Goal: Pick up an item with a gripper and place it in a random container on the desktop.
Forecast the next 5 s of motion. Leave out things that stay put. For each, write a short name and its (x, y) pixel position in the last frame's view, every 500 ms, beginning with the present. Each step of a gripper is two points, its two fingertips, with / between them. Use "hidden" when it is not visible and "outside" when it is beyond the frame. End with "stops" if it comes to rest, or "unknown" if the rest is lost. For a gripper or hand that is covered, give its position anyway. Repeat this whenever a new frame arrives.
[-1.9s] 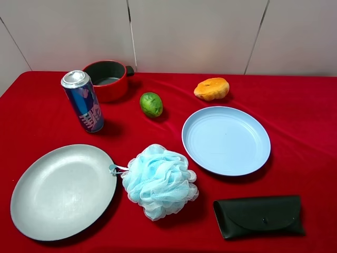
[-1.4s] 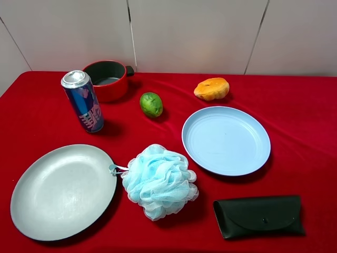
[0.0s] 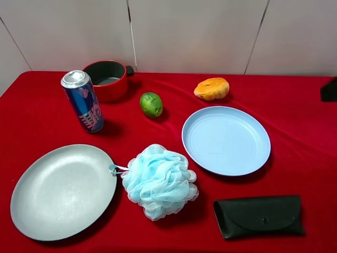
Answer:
black robot gripper: (322, 99)/(336, 91) (282, 74)/(328, 66) (229, 57)/(268, 45) (182, 62)/(215, 49) (158, 75)/(189, 62) (144, 89)/(174, 78) (141, 103)/(169, 92) (141, 108)/(168, 97) (141, 112)/(167, 101) (145, 113)/(164, 104) (148, 113)/(165, 103)

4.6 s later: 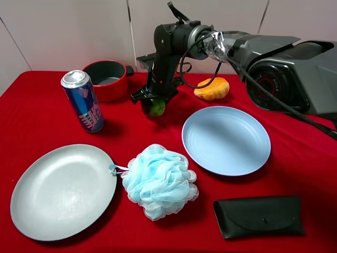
green lime: (154, 104) (156, 104) (160, 98) (166, 88) (171, 71) (185, 71) (209, 81) (225, 98) (236, 115) (237, 123) (236, 128)
black robot gripper: (146, 113)/(163, 104) (148, 113)/(165, 103) (151, 108)/(169, 98) (156, 99)/(175, 89) (161, 82)/(180, 72) (173, 83)/(194, 71) (196, 93)/(218, 81) (213, 110)/(234, 98) (224, 126)/(245, 114) (226, 134)/(247, 121) (225, 137)/(248, 125)

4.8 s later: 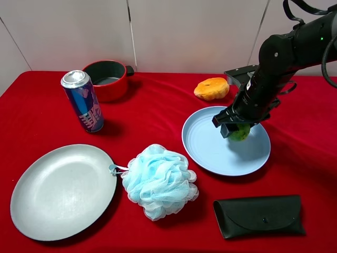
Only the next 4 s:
black robot gripper: (225, 137)/(246, 125) (225, 138)/(251, 126) (224, 139)/(257, 126) (236, 127)/(275, 114) (266, 100)/(315, 87) outside outside outside outside

